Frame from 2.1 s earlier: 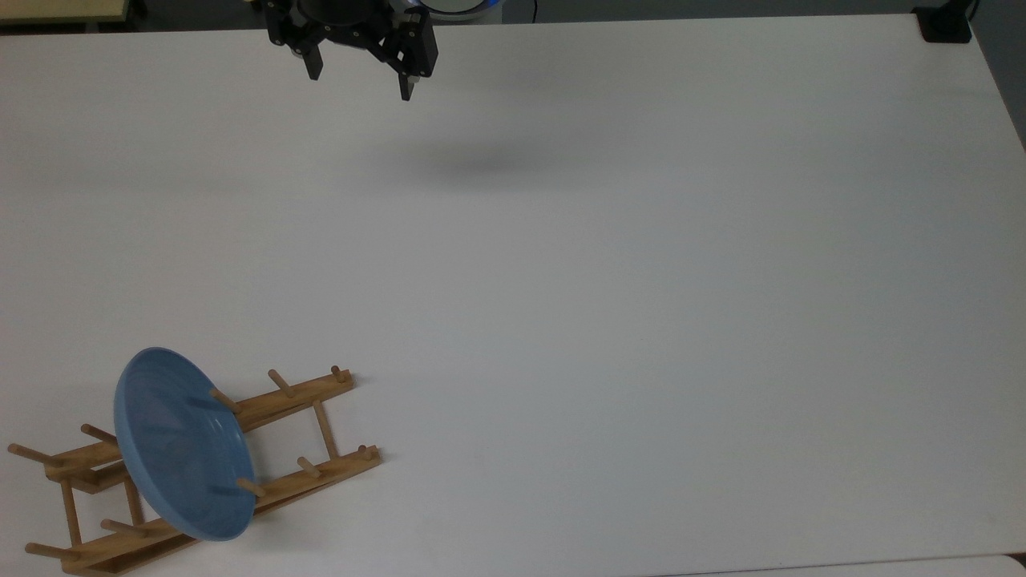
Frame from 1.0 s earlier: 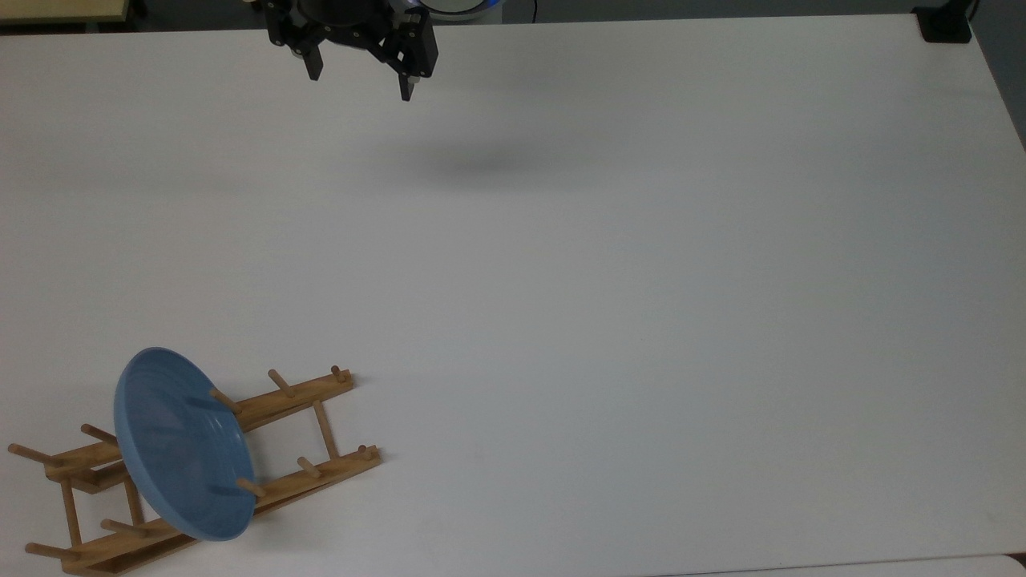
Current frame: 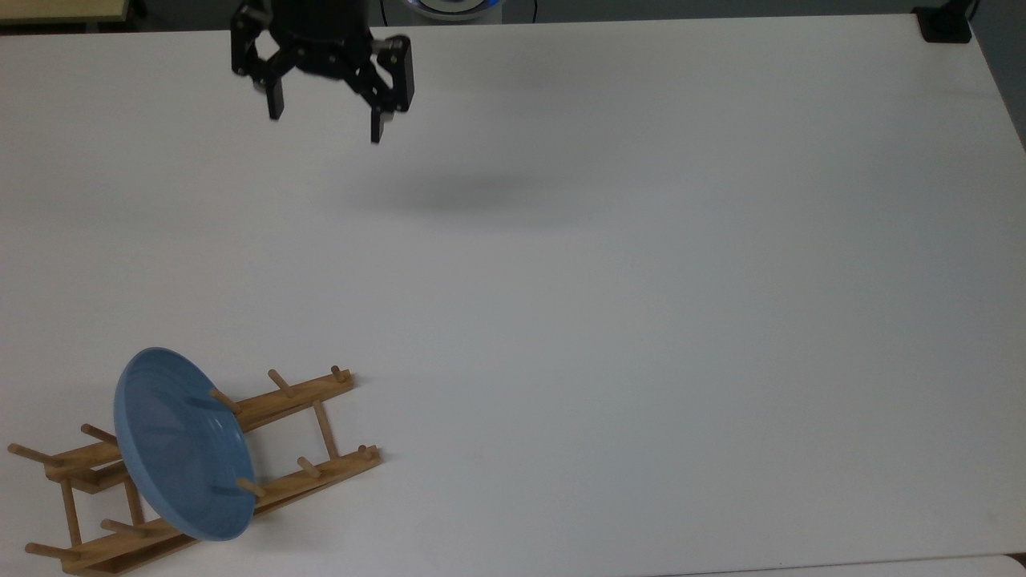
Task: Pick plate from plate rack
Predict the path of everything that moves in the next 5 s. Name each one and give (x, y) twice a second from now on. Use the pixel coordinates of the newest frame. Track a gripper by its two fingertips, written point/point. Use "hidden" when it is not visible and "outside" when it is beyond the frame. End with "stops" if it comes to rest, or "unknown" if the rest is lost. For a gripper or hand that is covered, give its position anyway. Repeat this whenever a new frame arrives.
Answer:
blue plate: (184, 444) (184, 444) (184, 444) (184, 444) (184, 444) (183, 444) (181, 443) (167, 435) (166, 430) (175, 428) (175, 428)
gripper: (280, 119)/(371, 140) (190, 220)/(287, 247) (139, 314)/(236, 341) (57, 323)/(158, 357) (64, 366)/(150, 394) (90, 388)/(127, 399) (100, 393)/(119, 398) (81, 390)/(101, 395) (54, 377)/(70, 382) (32, 363)/(49, 369) (68, 375)/(132, 391)

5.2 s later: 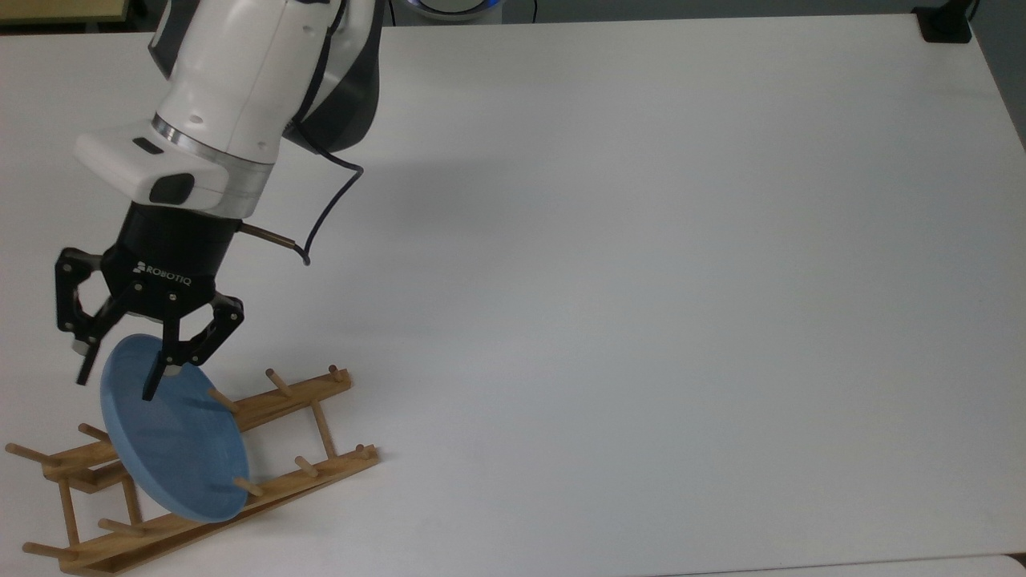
blue plate: (175, 428) (177, 433) (181, 443) (181, 444) (165, 440) (147, 431) (131, 409) (176, 416) (273, 407) (394, 342) (422, 280)
gripper: (81, 380)/(141, 395) (101, 390)/(146, 400) (101, 392)/(135, 399) (108, 393)/(115, 395) (95, 390)/(100, 391) (58, 374)/(64, 375) (17, 347)/(23, 349) (64, 358)/(70, 360) (162, 358)/(167, 360) (320, 316)/(324, 317) (358, 268)/(362, 268)

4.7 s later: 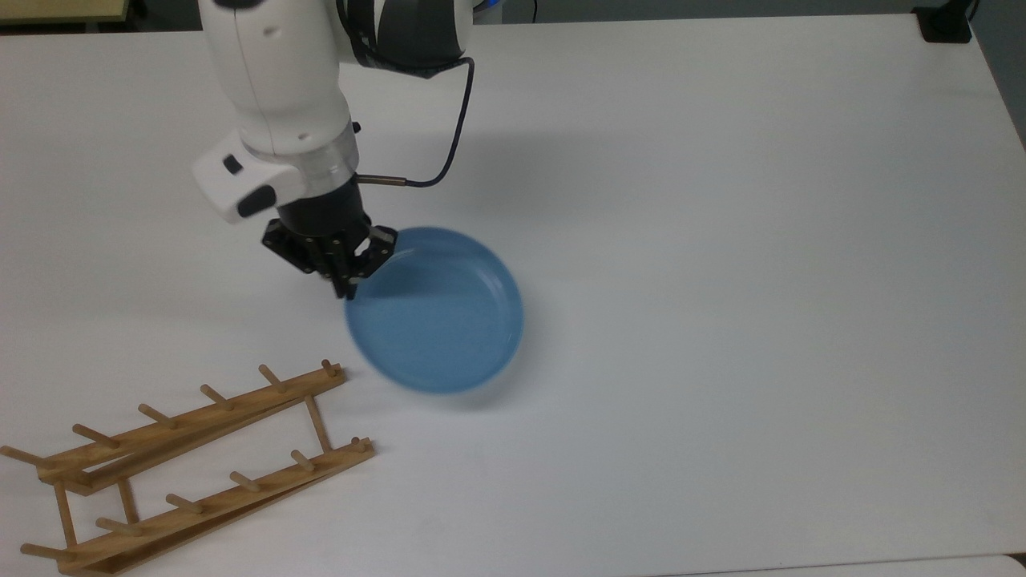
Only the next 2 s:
blue plate: (434, 309) (412, 259) (415, 230) stops
gripper: (342, 296)/(346, 296) (334, 259)/(337, 259) (339, 241)/(342, 241) (329, 230)/(361, 223) (321, 184)/(400, 180)

